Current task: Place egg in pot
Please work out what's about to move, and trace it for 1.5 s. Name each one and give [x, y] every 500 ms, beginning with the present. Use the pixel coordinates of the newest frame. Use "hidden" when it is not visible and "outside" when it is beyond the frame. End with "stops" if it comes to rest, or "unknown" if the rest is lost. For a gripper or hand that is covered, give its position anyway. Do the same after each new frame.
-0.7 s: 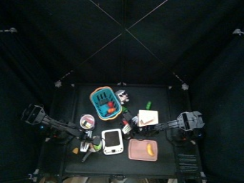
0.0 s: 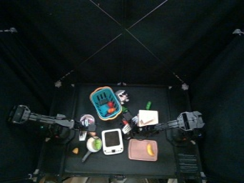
brown egg: [92, 133] [90, 123] stops
robot's left gripper: [92, 134] [91, 122] stops

